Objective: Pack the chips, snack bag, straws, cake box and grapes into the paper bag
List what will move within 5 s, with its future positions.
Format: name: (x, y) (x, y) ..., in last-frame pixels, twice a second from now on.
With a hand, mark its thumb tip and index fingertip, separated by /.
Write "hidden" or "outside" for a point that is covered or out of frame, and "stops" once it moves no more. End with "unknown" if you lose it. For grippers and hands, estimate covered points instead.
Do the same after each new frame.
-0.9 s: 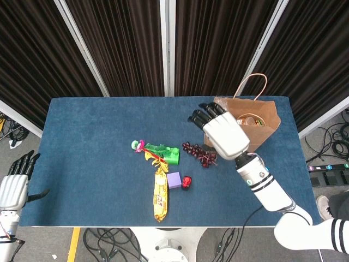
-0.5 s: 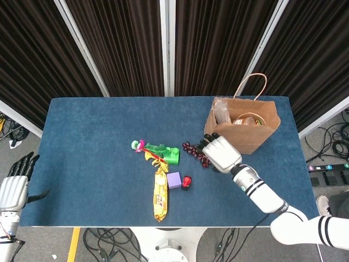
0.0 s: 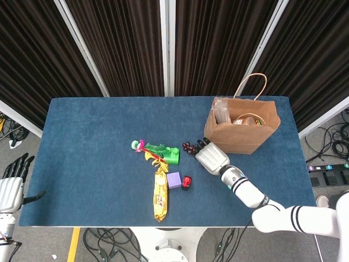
bunch of dark red grapes: (200, 154) (200, 154) (200, 154) (200, 154) (200, 155) (199, 162) (198, 167) stops
right robot hand: (201, 163)/(193, 150) (197, 161)/(187, 147) (196, 160)/(186, 146) (197, 160)/(188, 147) (196, 160)/(188, 147) (195, 163)/(193, 152) (194, 166)/(194, 153) (194, 166)/(192, 150) stops

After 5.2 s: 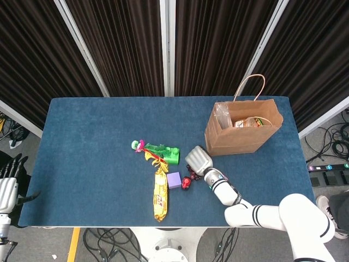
bunch of dark red grapes: (195, 167) (196, 165) (193, 148) (213, 106) (271, 82) (269, 100) (263, 106) (258, 119) stops
left robot hand: (40, 192)/(27, 157) (42, 192)/(30, 156) (44, 192)/(33, 156) (46, 192)/(36, 156) (49, 192)/(40, 157) (49, 193)/(40, 157) (48, 193)/(39, 157) (49, 192)/(40, 157) (48, 192)/(38, 156) (45, 193)/(36, 157) (45, 193)/(34, 158)
right robot hand: (190, 168)/(193, 158) (190, 165)/(191, 155) (187, 147)/(187, 138) (212, 110)/(213, 89) (274, 89)/(276, 65) (268, 104)/(267, 88) (262, 106)/(264, 80) (259, 98)/(262, 62) (237, 91)/(241, 47) (188, 155)/(176, 119) (200, 189)/(184, 161)

